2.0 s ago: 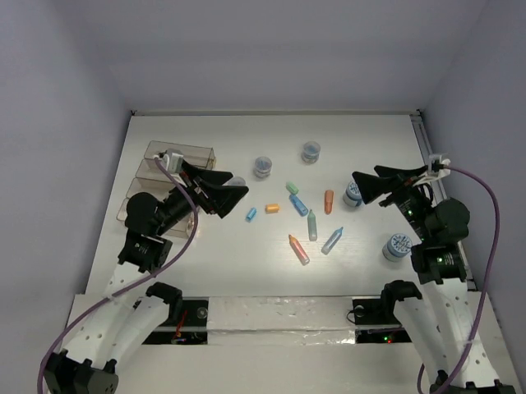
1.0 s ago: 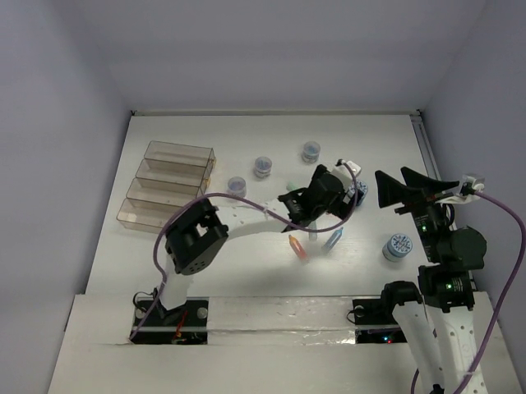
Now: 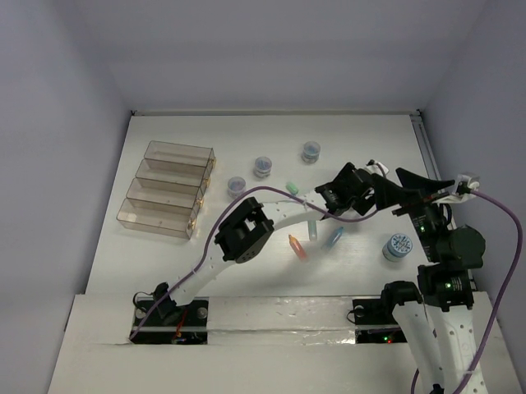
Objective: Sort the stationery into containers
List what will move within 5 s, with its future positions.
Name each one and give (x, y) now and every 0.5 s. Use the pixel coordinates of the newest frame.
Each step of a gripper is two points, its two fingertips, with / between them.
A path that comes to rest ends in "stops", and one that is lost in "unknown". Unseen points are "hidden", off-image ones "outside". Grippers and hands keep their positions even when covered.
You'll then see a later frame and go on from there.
blue tub with patterned lid: (355, 194) hidden hidden hidden hidden hidden hidden hidden (166, 152) stops
left gripper: (349, 164)/(365, 209) (352, 168)/(364, 205) (329, 156)/(345, 187) (217, 105)/(246, 118) (153, 121)/(183, 124) (144, 129)/(173, 131) (144, 135)/(171, 136) (147, 140)/(173, 142) (152, 147)/(175, 149) (140, 138)/(179, 140) (229, 128)/(268, 144)
right gripper: (372, 174)/(396, 168) (371, 176)/(397, 170) (390, 180)/(416, 177) (386, 174)/(412, 176) (383, 173)/(409, 176) (382, 173)/(409, 176) (382, 173)/(408, 176) (381, 172)/(408, 176) (381, 173)/(407, 175) (381, 173)/(407, 175) (389, 173)/(416, 174)

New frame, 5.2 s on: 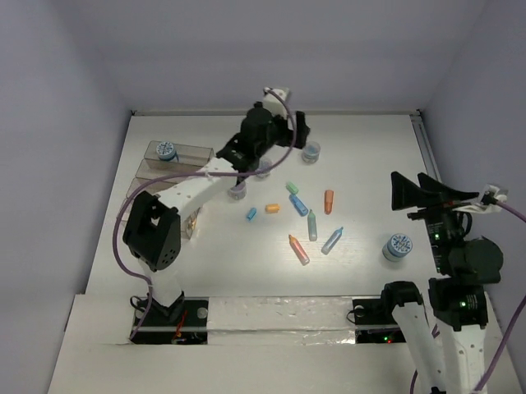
blue tub with patterned lid: (397, 247) (397, 247) (397, 247) (395, 245) (384, 236) hidden hidden hidden hidden hidden (195, 157)
left gripper: (267, 125)/(303, 146) (344, 182)/(369, 216) (381, 211)/(395, 250) (391, 221)/(401, 257) (379, 219)/(386, 250) (282, 135)/(305, 153) (196, 121)/(225, 125) (176, 142)/(204, 143) (180, 149)/(205, 151) (179, 149)/(209, 152) (174, 139)/(214, 145)
right gripper: (392, 172)/(419, 173) (417, 171)/(447, 173) (416, 167)/(447, 172) (403, 166)/(434, 168) (393, 170)/(424, 169) (367, 179)/(391, 176) (350, 187)/(369, 183) (345, 191)/(365, 186) stops

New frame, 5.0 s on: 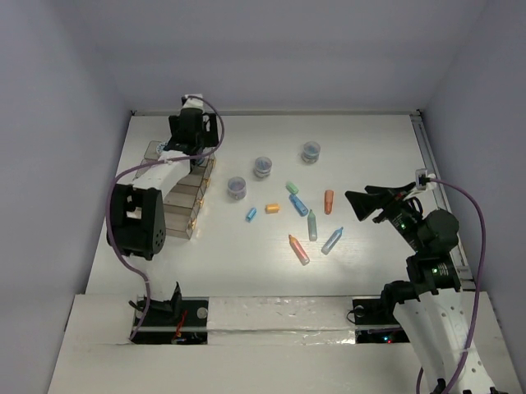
left gripper: (173, 138)/(215, 144) (270, 164)/(297, 180) (286, 192)/(310, 213) (289, 197)/(310, 214) (288, 197)/(309, 212) (289, 200)/(305, 210) (289, 202)/(301, 208) (286, 200)/(296, 205) (228, 191)/(237, 192) (166, 193)/(174, 187) (161, 197)/(169, 189)

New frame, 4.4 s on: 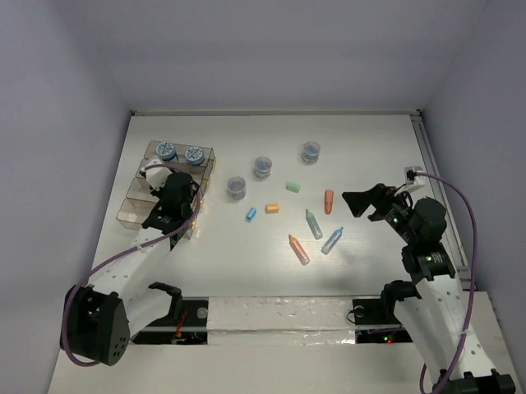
clear jar of paper clips: (237, 188) (237, 188) (237, 188) (237, 188) (237, 188) (237, 188) (237, 188) (237, 188) (234, 185) (229, 179) (195, 150)
left gripper: (167, 192)/(176, 187) (162, 196)/(171, 188) (157, 200)/(165, 189) (153, 195)/(169, 180) (149, 158)/(186, 151) (147, 188)/(182, 195) (143, 191)/(178, 193) (138, 194)/(174, 191) stops
right gripper: (342, 194)/(366, 192) (340, 194)/(363, 191) (337, 194)/(361, 191) (324, 195)/(347, 193) (264, 200)/(283, 208) (233, 197)/(249, 191) (230, 196)/(246, 191) (228, 195)/(243, 190) (227, 193)/(240, 187) (224, 185)/(236, 180) (187, 150)/(200, 157)

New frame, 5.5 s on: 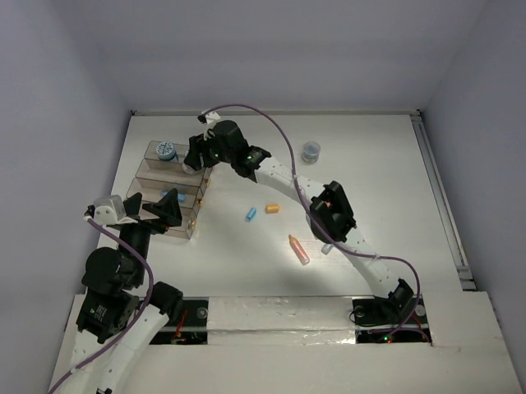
short blue highlighter: (173, 196) (173, 196) (180, 198) (188, 199) stops
clear jar of paper clips: (192, 165) (195, 173) (200, 176) (207, 178) stops
clear jar of paper clips: hidden (262, 167) (262, 167) (262, 167) hidden (262, 167) (262, 167) (261, 167) (255, 165) (219, 159) (188, 156)
clear four-compartment organizer: (168, 189) (168, 189) (174, 190) (183, 192) stops
right gripper: (185, 163)/(199, 170) (187, 173)/(199, 181) (191, 177)/(204, 185) (199, 178)/(213, 181) (217, 171)/(235, 167) (256, 166)/(274, 163) (253, 172)/(270, 170) (255, 170)/(267, 168) (249, 169)/(261, 168) (214, 160)/(227, 164) (183, 157)/(197, 165)

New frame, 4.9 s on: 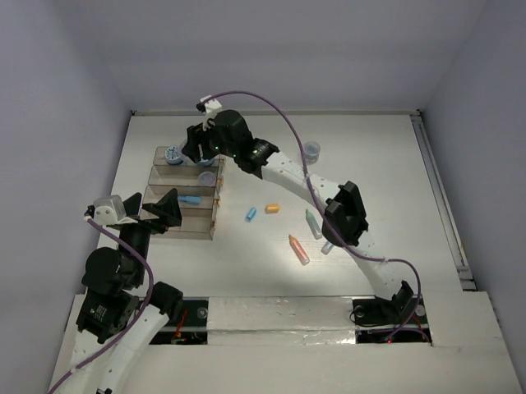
clear jar of paper clips: (188, 152) (189, 168) (187, 171) (189, 176) stops
clear jar of paper clips: (311, 152) (311, 152) (311, 152) (311, 152) (311, 152) (311, 152) (311, 152) (311, 152) (301, 150) (245, 137) (192, 136)
right gripper: (183, 152)/(197, 161) (182, 169)/(196, 176) (181, 172)/(194, 179) (182, 176)/(195, 183) (182, 177)/(196, 185) (184, 175)/(206, 176) (285, 138)/(300, 141) (297, 150)/(314, 153) (293, 151)/(308, 153) (240, 141)/(255, 145) (187, 140)/(201, 150)

